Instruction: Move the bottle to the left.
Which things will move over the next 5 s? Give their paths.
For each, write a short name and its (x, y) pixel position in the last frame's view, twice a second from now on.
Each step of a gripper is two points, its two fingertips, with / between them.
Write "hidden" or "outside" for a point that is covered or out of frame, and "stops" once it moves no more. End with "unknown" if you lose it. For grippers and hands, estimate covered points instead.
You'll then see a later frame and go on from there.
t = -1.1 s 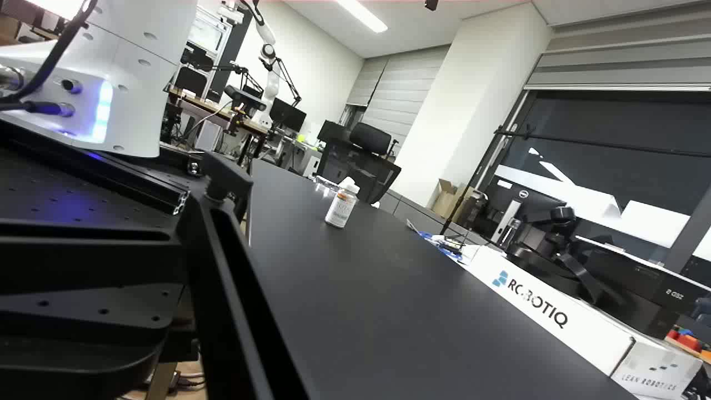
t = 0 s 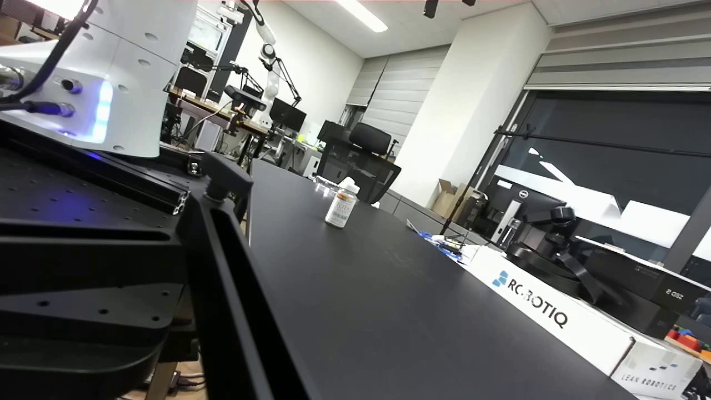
small white-labelled bottle: (342, 207) (342, 207) (342, 207) (342, 207) (342, 207) (342, 207) (342, 207) (342, 207) (342, 207) (351, 182) (360, 157)
gripper: (467, 5)/(431, 17) (431, 68)/(401, 68) (379, 125)/(353, 117) (369, 153)/(344, 143) (372, 152)/(346, 143) (375, 166)/(350, 156) (368, 186)/(344, 176) (359, 204)/(335, 192) (348, 213)/(332, 204) (347, 202)/(333, 196) (365, 166)/(351, 161)

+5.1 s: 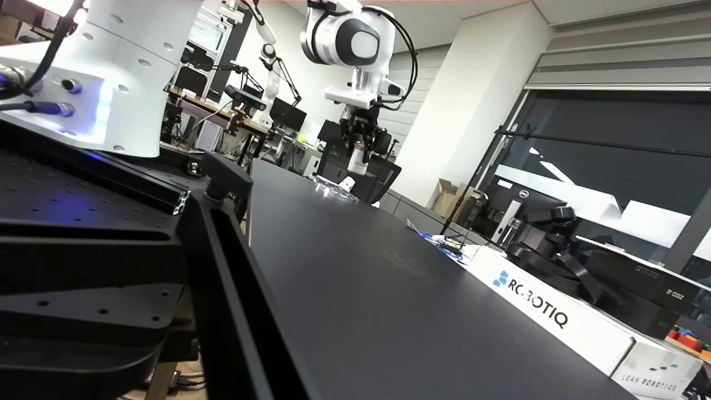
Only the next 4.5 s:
small white-labelled bottle: (361, 153) (359, 157) (373, 161) (393, 167) (377, 170) (358, 175) (352, 181) stops
gripper: (365, 163)/(352, 158) (363, 166)/(349, 161) (371, 168)/(357, 163) (406, 173)/(392, 169) (381, 177)/(370, 172) (361, 180)/(350, 175) (357, 186)/(346, 181) (360, 189)/(348, 184) (365, 182)/(346, 175) (370, 166)/(350, 160)

